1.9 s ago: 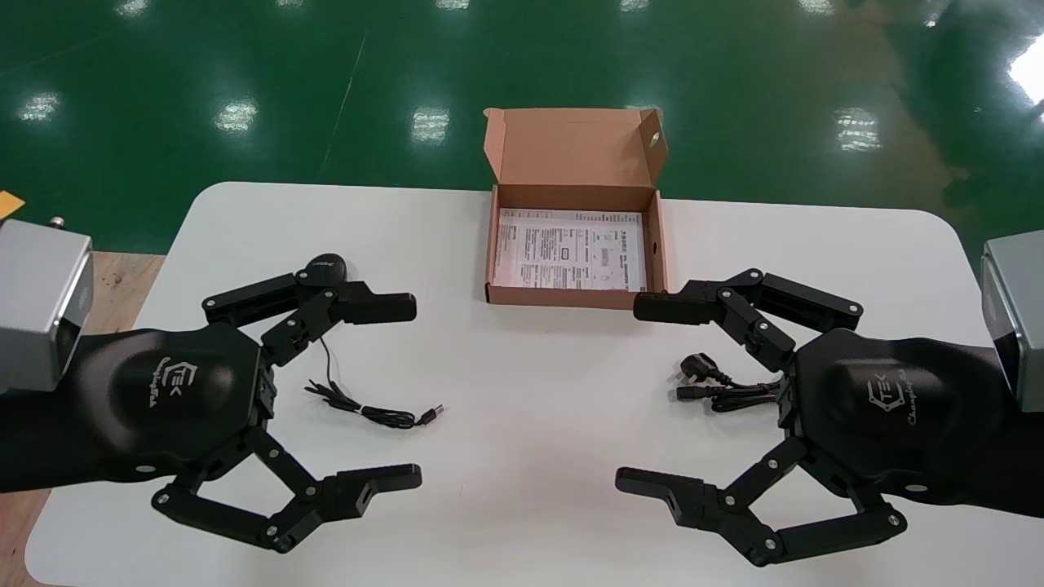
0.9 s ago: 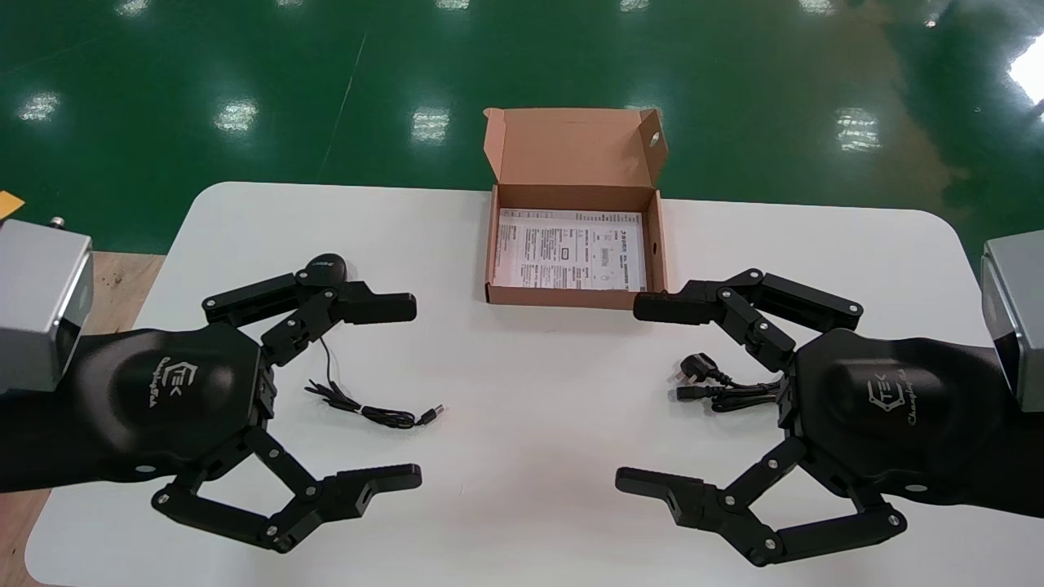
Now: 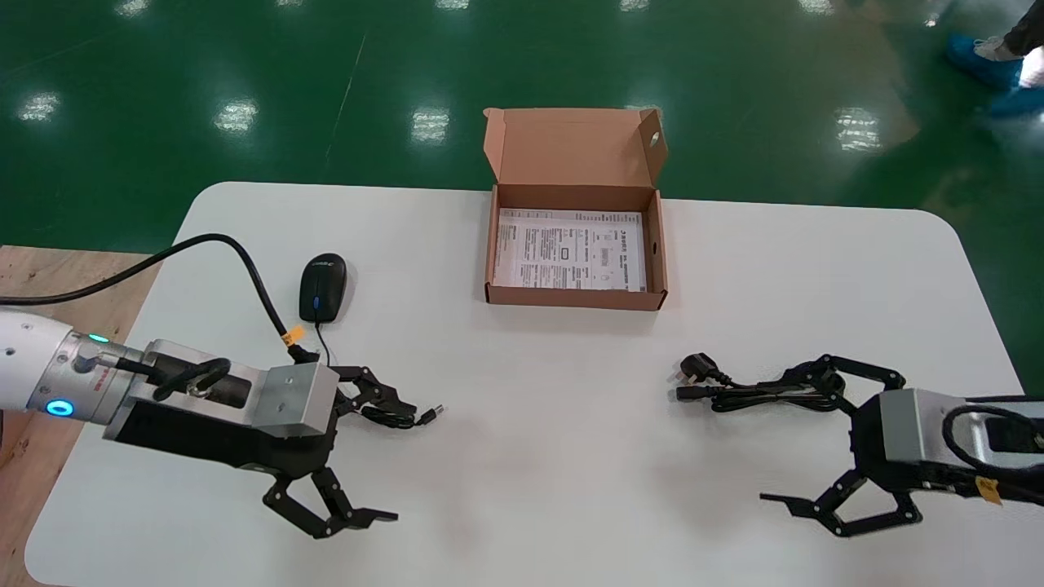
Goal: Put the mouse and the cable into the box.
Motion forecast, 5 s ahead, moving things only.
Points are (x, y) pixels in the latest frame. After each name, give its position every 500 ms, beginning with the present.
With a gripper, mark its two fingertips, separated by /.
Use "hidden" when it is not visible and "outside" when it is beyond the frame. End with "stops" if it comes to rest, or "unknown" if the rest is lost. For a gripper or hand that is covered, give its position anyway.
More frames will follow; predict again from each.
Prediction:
black wired mouse: (323, 287) (323, 287) (323, 287) (323, 287) (323, 287) (323, 287) (323, 287) (321, 289) (395, 201) (424, 0) (442, 73)
black power cable: (759, 388) (759, 388) (759, 388) (759, 388) (759, 388) (759, 388) (757, 382) (760, 351) (674, 186) (571, 210) (597, 189)
robot's left gripper: (394, 514)/(412, 427) (374, 495)/(390, 419) (361, 472)/(371, 403) (364, 450)/(369, 385) (365, 445)/(369, 382) (369, 441)/(373, 388) (375, 428)/(376, 403) (383, 378)/(383, 370) (392, 102)/(392, 94) outside outside
robot's right gripper: (762, 477)/(760, 390) (784, 452)/(782, 378) (777, 419)/(780, 353) (779, 408)/(785, 344) (781, 404)/(788, 342) (777, 399)/(782, 349) (773, 387)/(776, 361) (775, 343)/(776, 334) (693, 214)/(694, 206) (598, 208)/(598, 201) (604, 198)/(604, 191)

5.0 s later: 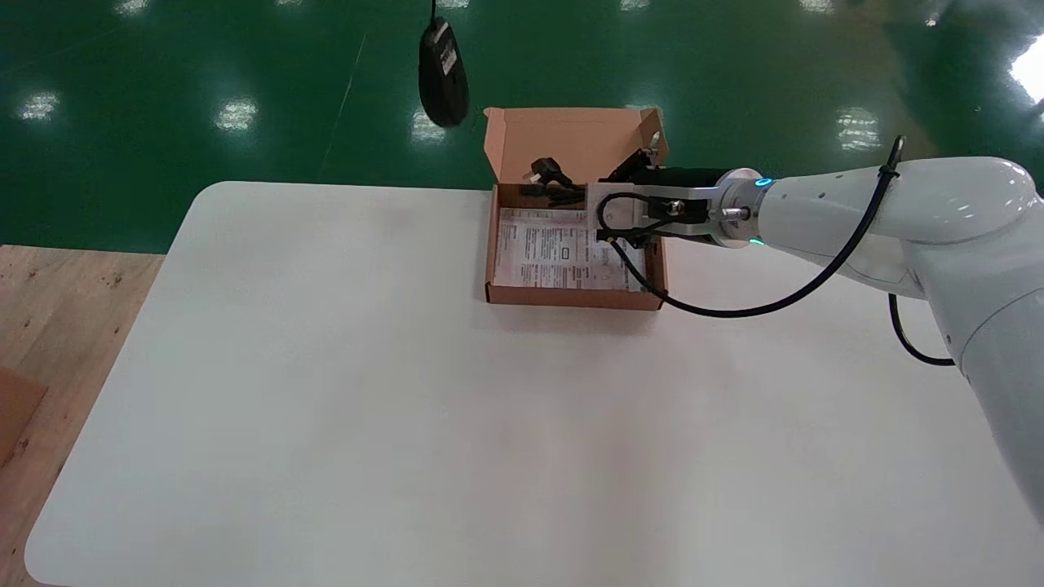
black wired mouse: (442, 73) (429, 78) (414, 65) (602, 225) hidden hidden hidden hidden (556, 215) stops
black power cable: (597, 189) (574, 227) (579, 240) stops
robot's left gripper: outside outside outside (604, 71)/(605, 62) (612, 155)/(611, 148) (605, 142)/(604, 136) (627, 145)/(626, 139) (628, 180)/(627, 173) (612, 269)/(612, 263) (587, 285)/(587, 280) (577, 271)/(577, 266)
robot's right gripper: (604, 198)/(604, 191) (586, 224)/(586, 218) (599, 210)/(600, 198) (710, 151)/(721, 110) (837, 160)/(861, 88) (867, 185)/(894, 107) (863, 194)/(891, 116) (863, 202)/(890, 125) (875, 213)/(901, 137) (870, 220)/(895, 145) (875, 228)/(899, 153)

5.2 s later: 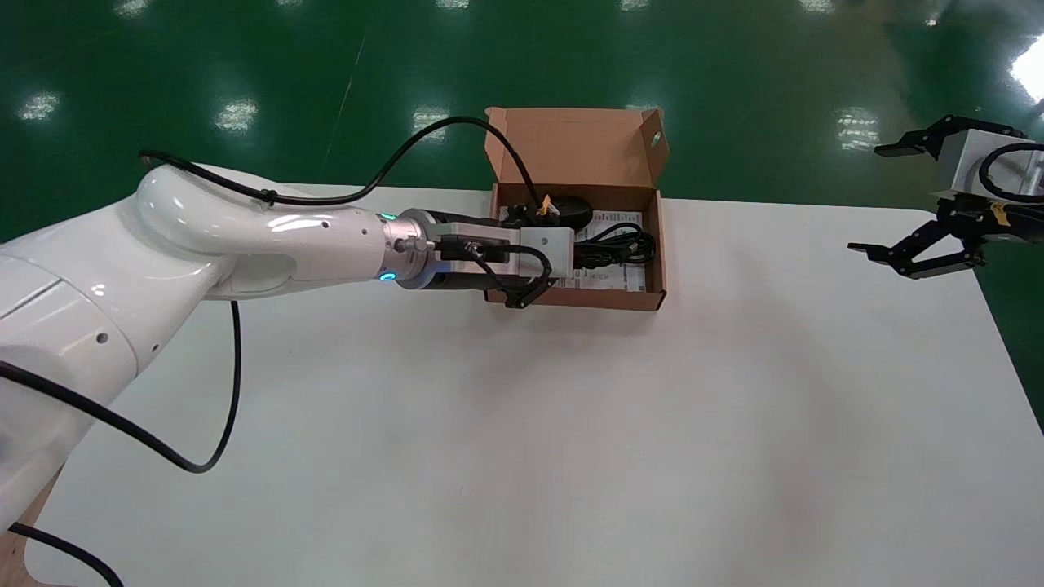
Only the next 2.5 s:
robot's left gripper: (574, 270)/(574, 265) (569, 264)/(570, 259) (571, 272)/(572, 259) (589, 315)/(584, 274) (577, 336)/(558, 265) (518, 361)/(496, 268)
robot's right gripper: (880, 230)/(903, 155) (872, 239)/(893, 164) (844, 245)/(865, 171) (780, 246)/(806, 173) (718, 262)/(748, 185) (674, 307)/(701, 219)

